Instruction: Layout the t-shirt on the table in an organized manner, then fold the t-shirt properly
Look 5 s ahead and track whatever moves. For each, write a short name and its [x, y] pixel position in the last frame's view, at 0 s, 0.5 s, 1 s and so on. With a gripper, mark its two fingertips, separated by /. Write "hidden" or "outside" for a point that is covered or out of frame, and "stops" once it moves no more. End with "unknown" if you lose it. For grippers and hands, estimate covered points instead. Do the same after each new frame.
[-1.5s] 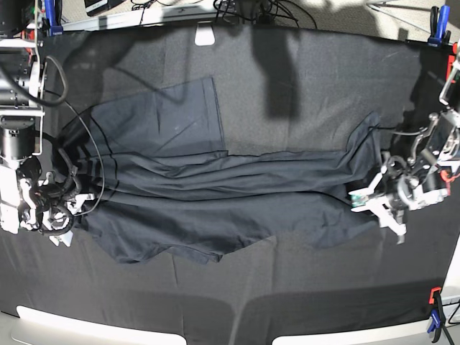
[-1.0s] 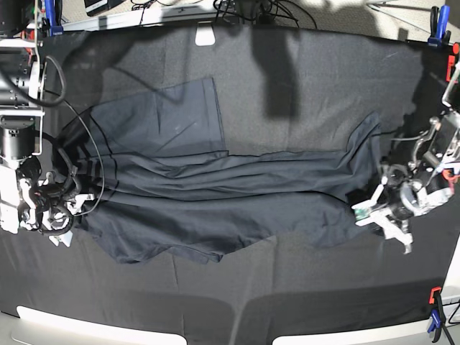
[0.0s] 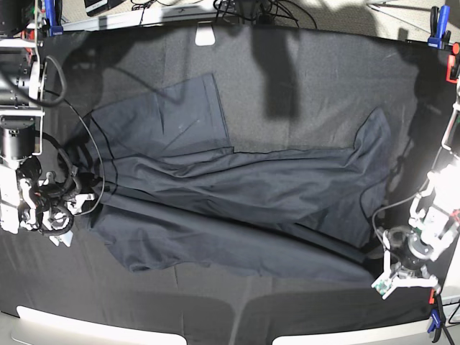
dark grey t-shirt: [226, 191] [230, 194] [234, 198] [239, 200] [243, 201] stops
robot's left gripper: [392, 283]/[392, 283] [375, 287]/[375, 287] [393, 303]/[393, 303] [398, 335]/[398, 335] [406, 332]/[395, 326] [375, 323]/[366, 314] [397, 289]/[386, 284] [383, 248]/[371, 240] [384, 159]/[374, 147] [391, 127]/[382, 115] [384, 112]/[384, 112]

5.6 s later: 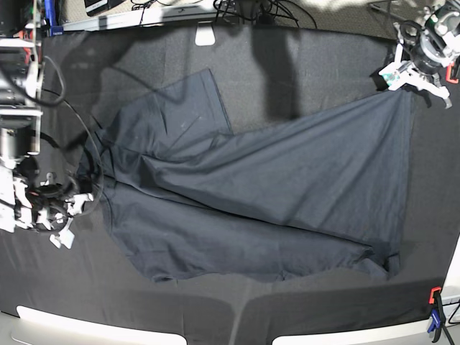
dark grey t-shirt: [254, 187] [254, 187] [254, 187] [254, 187] [254, 187] [254, 187] [254, 187] [254, 187] [253, 186] [236, 167] [221, 151]
robot's right gripper: [90, 195]/[82, 197] [54, 187]/[46, 188] [73, 150]/[66, 150] [90, 155]/[89, 155] [77, 150]/[77, 150] [69, 146]/[69, 146] [90, 156]/[80, 157] [112, 164]/[107, 164] [94, 164]/[94, 164] [58, 130]/[58, 130] [36, 112]/[36, 112]

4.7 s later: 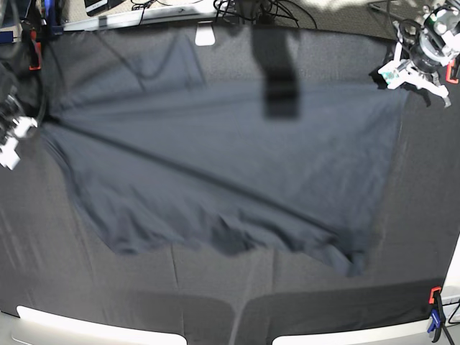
dark grey t-shirt: [226, 155] [219, 148] [215, 144] stops
robot's left gripper: [405, 87]/[405, 87] [408, 91]/[408, 90] [396, 115]/[384, 97] [381, 135]/[366, 115] [378, 205]/[360, 191] [371, 230]/[355, 223] [367, 223]/[352, 218] [367, 222]/[352, 217] [367, 223]/[352, 217] [362, 223]/[346, 217] [363, 222]/[348, 216]
robot's right gripper: [44, 116]/[43, 116] [29, 110]/[28, 110] [30, 122]/[20, 122] [26, 185]/[17, 184] [80, 221]/[69, 221] [113, 242]/[101, 243] [101, 266]/[88, 267] [76, 214]/[64, 213] [68, 215]/[56, 212] [73, 209]/[61, 208] [77, 200]/[76, 200]

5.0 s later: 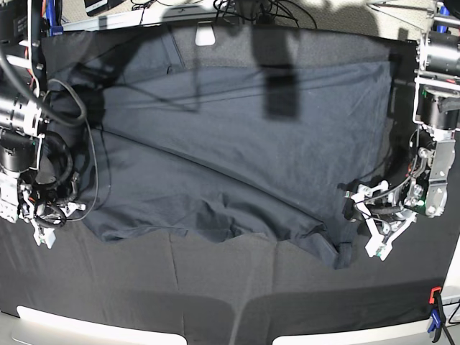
dark grey t-shirt: [216, 142] [219, 141] [222, 140] [227, 140] [228, 139] [228, 139] [228, 139] [228, 139] [228, 139] [227, 140] [221, 149]
robot's right gripper: [77, 200]/[76, 200] [89, 197]/[89, 197] [110, 156]/[109, 157] [127, 117]/[126, 118] [142, 142]/[125, 156] [110, 208]/[97, 207] [105, 239]/[96, 230] [104, 211]/[94, 202] [105, 204]/[97, 198] [112, 213]/[110, 212] [76, 280]/[76, 280]

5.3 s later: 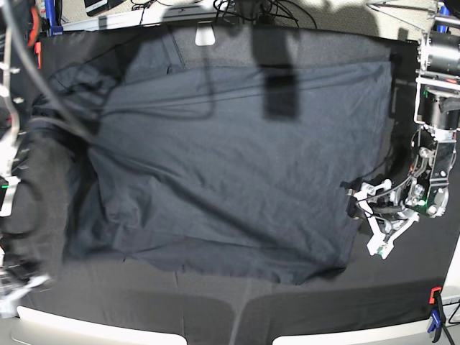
dark grey t-shirt: [216, 158] [216, 161] [216, 161] [216, 161] [216, 161] [216, 161] [213, 161] [206, 162] [197, 165] [190, 167] [190, 167]
robot's right gripper: [32, 291]/[31, 291] [69, 272]/[56, 266] [63, 218]/[50, 212] [83, 199]/[69, 195] [57, 226]/[42, 221] [66, 188]/[53, 185] [60, 204]/[60, 204] [27, 232]/[27, 232] [10, 239]/[9, 239] [19, 232]/[5, 229] [52, 249]/[37, 247]

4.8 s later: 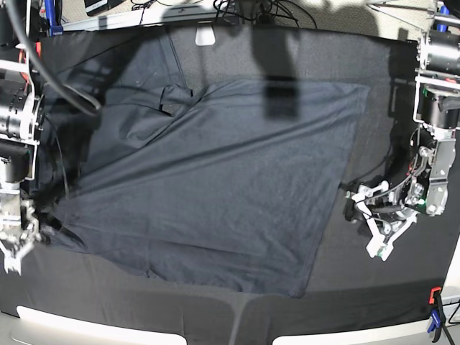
dark grey t-shirt: [190, 167] [190, 167] [190, 167] [190, 167] [190, 167] [192, 167] [202, 170] [224, 176] [227, 177] stops
robot's left gripper: [363, 224]/[348, 218] [363, 225]/[347, 219] [350, 250]/[335, 245] [331, 278]/[314, 278] [325, 240]/[310, 240] [306, 237]/[298, 237] [356, 245]/[356, 245] [366, 248]/[353, 249] [364, 234]/[352, 233] [412, 187]/[401, 188] [414, 122]/[402, 122]
robot's right gripper: [28, 237]/[13, 235] [90, 250]/[77, 251] [99, 227]/[87, 227] [106, 198]/[94, 200] [110, 204]/[98, 206] [110, 204]/[98, 205] [110, 204]/[98, 205] [111, 218]/[98, 221] [107, 221]/[94, 224] [80, 195]/[67, 198] [73, 196]/[60, 199]

